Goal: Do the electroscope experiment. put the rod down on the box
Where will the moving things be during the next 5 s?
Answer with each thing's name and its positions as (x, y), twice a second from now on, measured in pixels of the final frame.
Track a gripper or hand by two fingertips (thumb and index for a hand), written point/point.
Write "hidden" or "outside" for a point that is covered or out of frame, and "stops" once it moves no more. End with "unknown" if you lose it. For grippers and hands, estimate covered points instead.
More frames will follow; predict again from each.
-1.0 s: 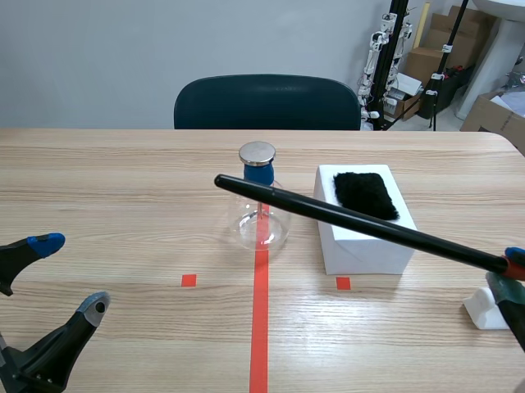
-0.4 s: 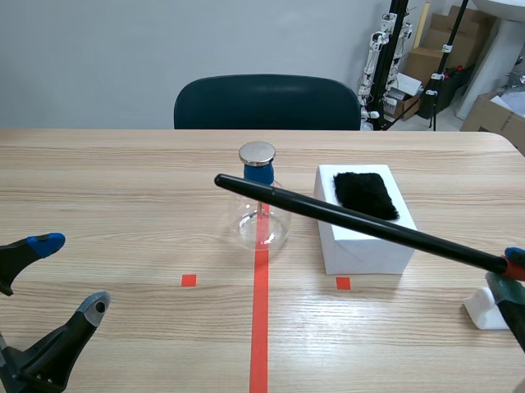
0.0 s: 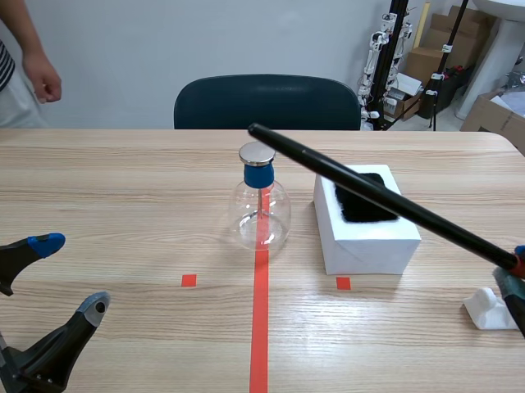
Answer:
black rod with red band: (390, 201) (500, 49) (484, 84) (484, 142) (481, 198) (477, 232) (478, 240) (474, 241) (468, 238) (462, 240) (458, 241)
human hand: (42, 101)/(49, 100) (62, 110)/(67, 104) (2, 105)/(7, 109) outside outside outside outside outside outside outside outside
robot's right gripper: (503, 267)/(519, 252) outside outside (514, 197)/outside (506, 217)/(519, 217) (482, 245)/(493, 245) (481, 251)/(493, 249) (475, 249)/(486, 247) (467, 247)/(478, 246) (453, 254)/(483, 250) (439, 257)/(510, 248)

